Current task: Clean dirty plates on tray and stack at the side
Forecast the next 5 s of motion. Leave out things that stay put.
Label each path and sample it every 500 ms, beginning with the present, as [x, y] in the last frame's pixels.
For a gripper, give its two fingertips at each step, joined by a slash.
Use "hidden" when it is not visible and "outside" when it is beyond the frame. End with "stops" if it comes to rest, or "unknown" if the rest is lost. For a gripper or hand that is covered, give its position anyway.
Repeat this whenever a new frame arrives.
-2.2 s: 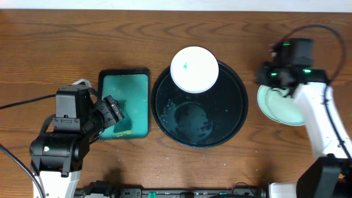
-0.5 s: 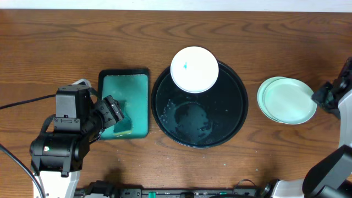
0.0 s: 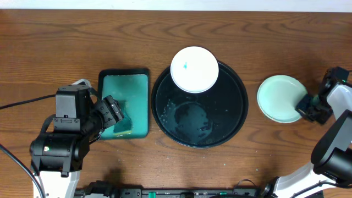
white plate: [194, 69] [194, 69] [193, 72] [193, 85] [201, 107] [199, 110] [197, 112] [197, 112] [197, 113] [196, 115] [195, 117]
pale green plate: [283, 98] [276, 95] stops
pale green plate: [282, 100] [276, 95] hidden hidden hidden hidden hidden hidden hidden hidden hidden
green sponge: [122, 121] [122, 121] [122, 121] [122, 121] [122, 121] [122, 121] [122, 122] [122, 120] [129, 109] [150, 111] [170, 113]
robot's left gripper: [92, 112]/[115, 102] [92, 112]/[115, 102] [92, 112]/[115, 102] [92, 112]/[115, 102] [92, 112]/[115, 102] [96, 114]/[118, 105] [114, 117]/[123, 113] [117, 118]/[118, 117] [135, 94]/[137, 93] [193, 106]/[194, 106] [176, 108]/[178, 108]
robot's right gripper: [304, 116]/[304, 116] [268, 64]/[273, 65] [210, 70]/[222, 68] [219, 78]/[219, 78] [225, 106]/[225, 106] [218, 109]/[223, 109] [222, 102]/[228, 100] [227, 108]/[231, 108] [217, 115]/[217, 115] stops

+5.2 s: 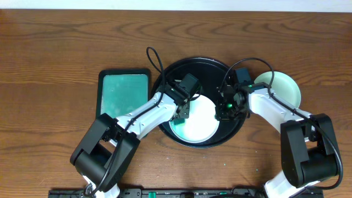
white plate: [194, 118] [194, 118] [194, 118] [192, 116] [193, 115] [193, 117] [193, 117] [193, 117] [194, 116] [137, 87] [115, 75]
green sponge: [179, 113] [193, 112] [196, 124] [179, 118] [190, 113] [199, 122] [171, 116] [126, 110] [119, 119] stops
robot's left gripper: [173, 108]/[174, 108] [198, 108]/[199, 108] [200, 126]/[202, 125] [169, 112]/[170, 112] [192, 107]/[193, 107] [207, 123]/[208, 123] [168, 112]/[169, 112] [115, 98]/[117, 98] [106, 111]/[122, 106] [88, 109]/[112, 101] [88, 109]/[112, 101]
robot's right gripper: [218, 117]/[218, 117] [218, 118]/[218, 118] [218, 118]/[218, 118] [216, 118]/[216, 118] [217, 118]/[217, 118] [218, 118]/[218, 118] [217, 118]/[217, 118] [217, 118]/[217, 118] [218, 114]/[218, 114] [161, 62]/[161, 62] [140, 63]/[140, 63]

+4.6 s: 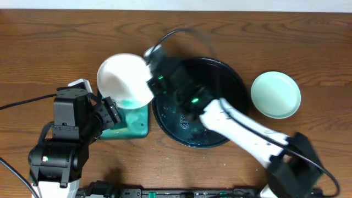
white plate: [125, 81] [113, 73] [113, 68] [112, 67] [112, 66] [112, 67] [136, 81] [258, 69] [274, 93] stops
robot's right gripper: [150, 67]/[150, 67] [137, 60]/[137, 60] [135, 58]/[135, 58] [135, 57]/[135, 57] [135, 56]/[135, 56] [136, 57]/[136, 57] [160, 65]/[160, 65] [284, 77]/[284, 77] [287, 94]/[294, 101] [233, 80]/[243, 79] [189, 109]/[211, 92]

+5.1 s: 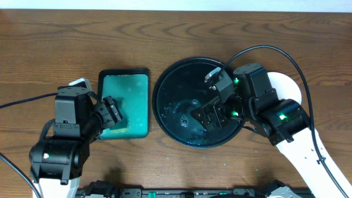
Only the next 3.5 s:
robot's left gripper: [88, 109]/[112, 101] [88, 109]/[112, 101] [88, 109]/[112, 100] [88, 109]/[112, 100] [86, 109]/[110, 101] [93, 109]/[117, 110] [99, 112]/[122, 112] [99, 112]/[122, 112]
robot's right gripper: [192, 113]/[214, 97] [223, 105]/[250, 89] [232, 122]/[260, 110] stops

